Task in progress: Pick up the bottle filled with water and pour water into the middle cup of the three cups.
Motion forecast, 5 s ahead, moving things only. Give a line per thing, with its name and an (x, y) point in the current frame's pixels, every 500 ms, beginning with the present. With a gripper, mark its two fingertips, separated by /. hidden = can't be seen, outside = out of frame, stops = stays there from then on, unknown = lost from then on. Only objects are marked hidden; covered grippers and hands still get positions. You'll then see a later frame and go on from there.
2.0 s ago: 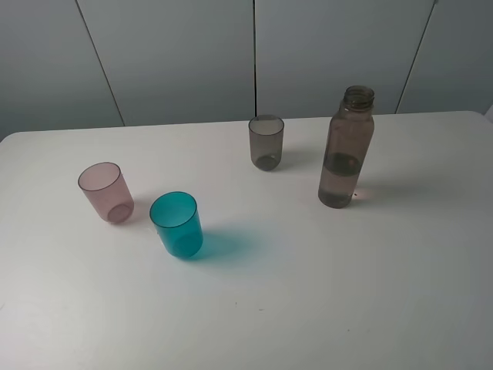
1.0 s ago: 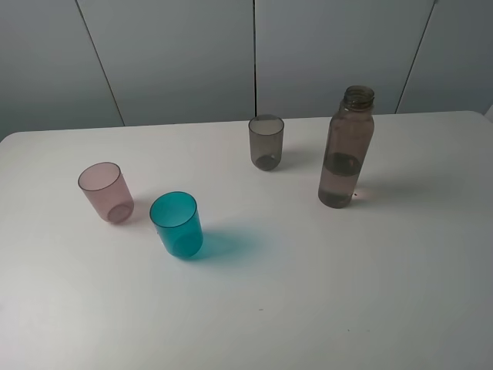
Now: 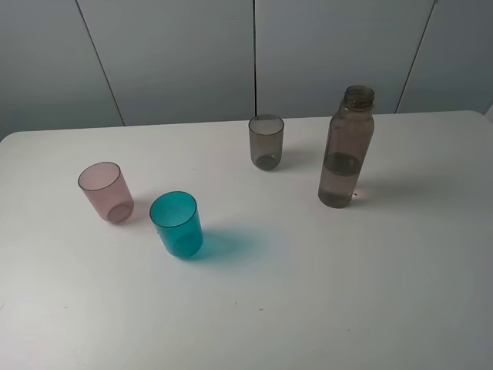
black robot gripper: outside outside (464, 106)/(491, 99) (364, 163)/(406, 148) (336, 183)/(377, 166) (327, 200)/(372, 181) (328, 196)/(378, 180) (328, 187)/(381, 174) (323, 173)/(376, 162) (317, 171)/(369, 159) (312, 170)/(364, 157)

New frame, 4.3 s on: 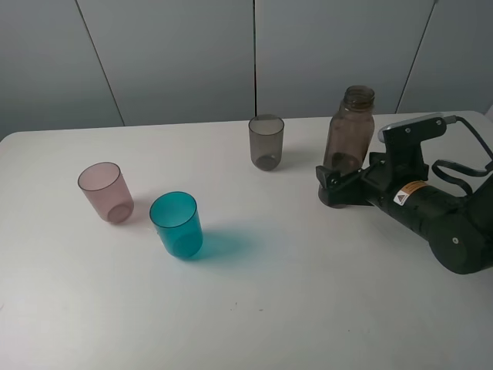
brown translucent bottle: (346, 148) (346, 148) (346, 148) (346, 148) (345, 147) (343, 147) (342, 144) (326, 119) (276, 105) (215, 97) (177, 89)
black robot gripper: (318, 172)/(371, 160) (314, 171)/(366, 158) (310, 168)/(362, 156) (310, 163)/(361, 152) (311, 160)/(359, 150) (313, 159)/(357, 150) (313, 156)/(354, 147) (296, 139)/(341, 128) (254, 134)/(295, 114) (205, 129)/(239, 99) (173, 122)/(204, 88)

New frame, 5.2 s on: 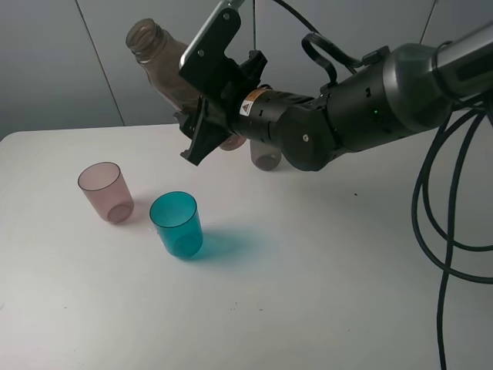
brown translucent bottle: (187, 87) (240, 94) (263, 108) (254, 122) (253, 130) (254, 137) (243, 146) (243, 143) (246, 139) (246, 135) (240, 126)
black robot gripper: (181, 120)/(213, 88) (230, 122)/(264, 93) (253, 136)/(287, 106) (250, 149)/(278, 113) (254, 155)/(275, 115) (261, 160)/(272, 117) (259, 166)/(255, 119) (260, 162)/(252, 116) (263, 158)/(252, 112) (264, 154)/(250, 108) (259, 145)/(244, 98)

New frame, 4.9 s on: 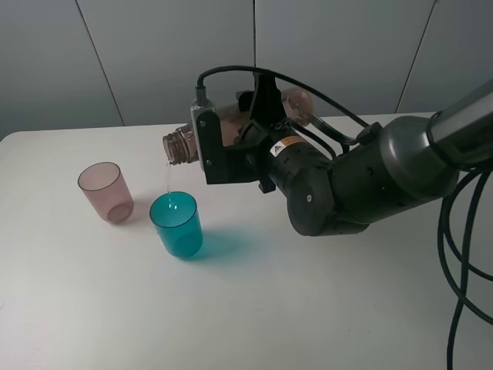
brown translucent bottle: (240, 126) (241, 129) (240, 127) (241, 124) (243, 118) (246, 111) (242, 112) (238, 114) (233, 115) (229, 115) (226, 116)
black robot gripper: (258, 144)/(245, 98) (260, 146)/(243, 100) (260, 144)/(241, 98) (262, 142)/(241, 96) (264, 136)/(242, 90) (267, 129)/(244, 85) (263, 129)/(239, 86) (259, 131)/(234, 89) (255, 131)/(228, 91) (253, 130)/(224, 93) (250, 130)/(220, 94)

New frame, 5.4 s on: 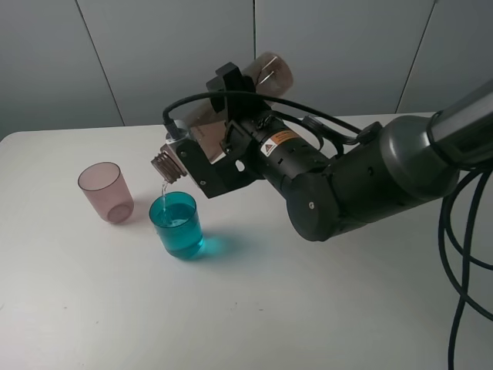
brown translucent bottle: (224, 116) (224, 116) (224, 116) (222, 120) (243, 94) (332, 61) (362, 74) (348, 95) (336, 111) (333, 121) (330, 123)
black robot gripper: (249, 129)/(218, 95) (249, 129)/(218, 95) (249, 129)/(218, 95) (244, 136)/(219, 93) (247, 123)/(267, 81) (303, 88)/(349, 67) (327, 96)/(373, 85) (320, 111)/(361, 103) (310, 123)/(349, 116) (308, 133)/(347, 125) (306, 137)/(354, 126)

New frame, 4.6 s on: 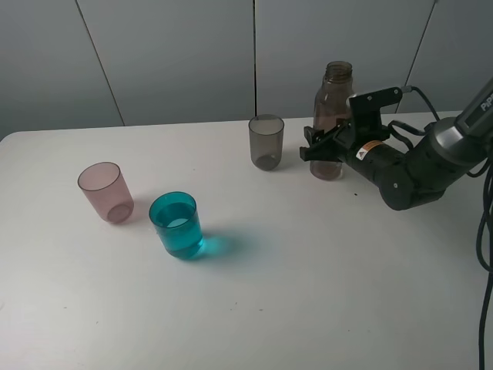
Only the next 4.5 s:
black robot gripper: (307, 133)/(347, 126) (311, 137)/(359, 125) (336, 135)/(384, 125) (411, 84)/(463, 76) outside outside outside outside outside outside

